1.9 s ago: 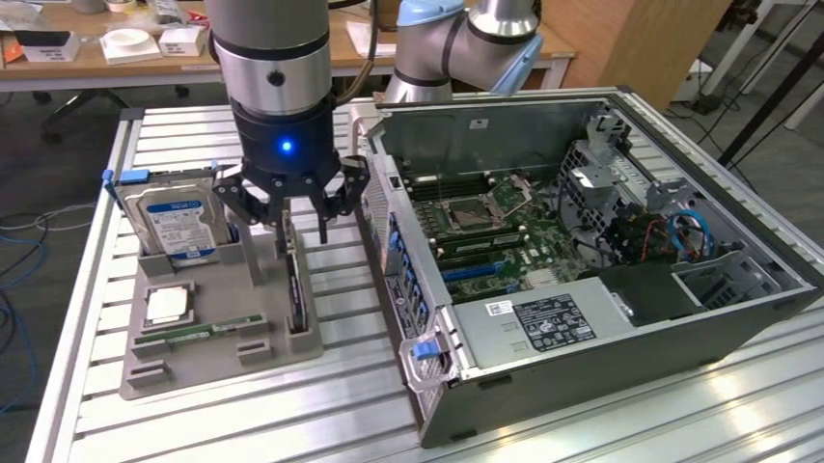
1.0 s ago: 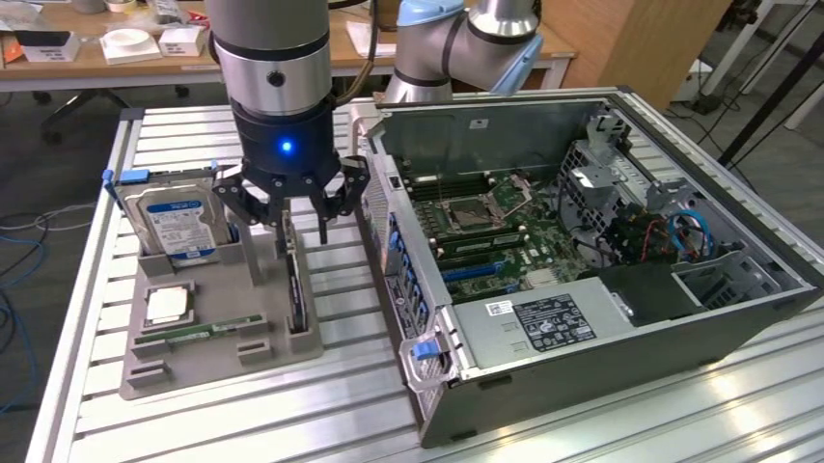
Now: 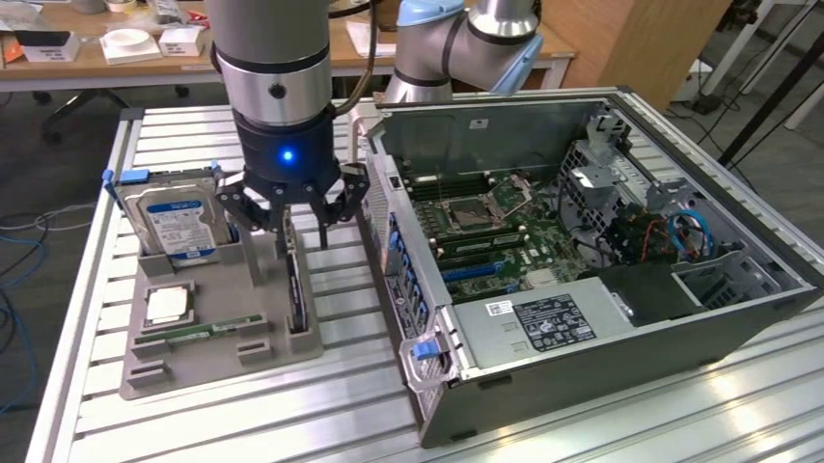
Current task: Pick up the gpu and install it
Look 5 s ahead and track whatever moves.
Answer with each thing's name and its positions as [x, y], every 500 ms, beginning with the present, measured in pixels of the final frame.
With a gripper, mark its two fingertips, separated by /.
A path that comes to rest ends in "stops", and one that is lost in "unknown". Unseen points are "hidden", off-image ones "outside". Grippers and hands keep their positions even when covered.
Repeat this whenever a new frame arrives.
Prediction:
gripper: [322, 245]/[286, 249] [322, 249]/[287, 253] [323, 252]/[287, 256] [323, 254]/[288, 258] [321, 257]/[286, 261] [318, 259]/[283, 263] [314, 262]/[280, 266] stops

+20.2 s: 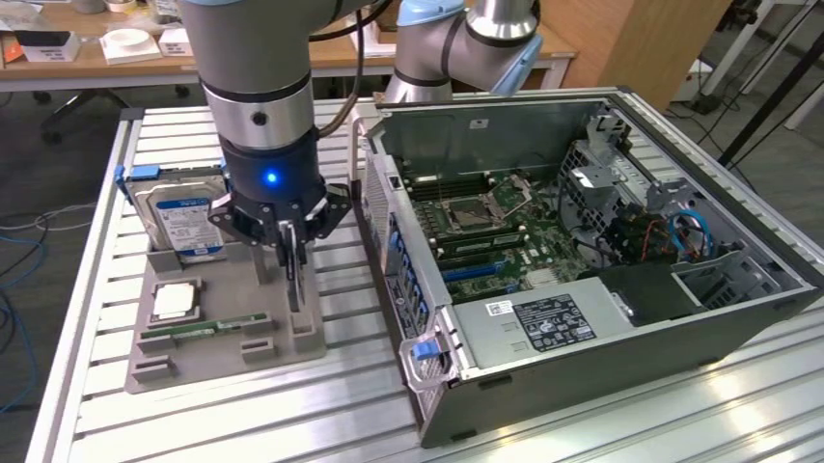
graphics card: [292, 252] [292, 251] [292, 250] [292, 248] [291, 246] [291, 244] [291, 242] [291, 240] [290, 237] stops
gripper: [301, 260]/[285, 262] [301, 259]/[285, 261] [300, 258]/[285, 259] [300, 256]/[285, 258] [300, 255]/[284, 256] [300, 253]/[284, 255] [300, 251]/[284, 252] [299, 248]/[283, 250] [299, 246]/[283, 248] stops

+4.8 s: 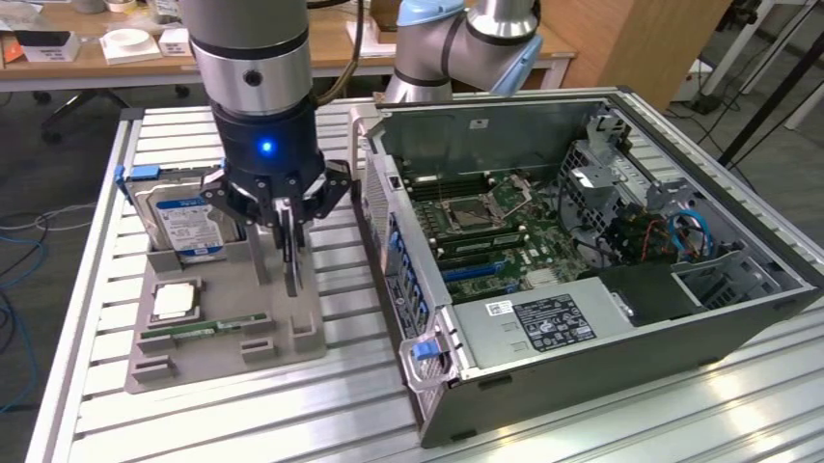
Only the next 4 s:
graphics card: [290, 233] [289, 230] [288, 228] [288, 226] [287, 223] [287, 221] [287, 218] stops

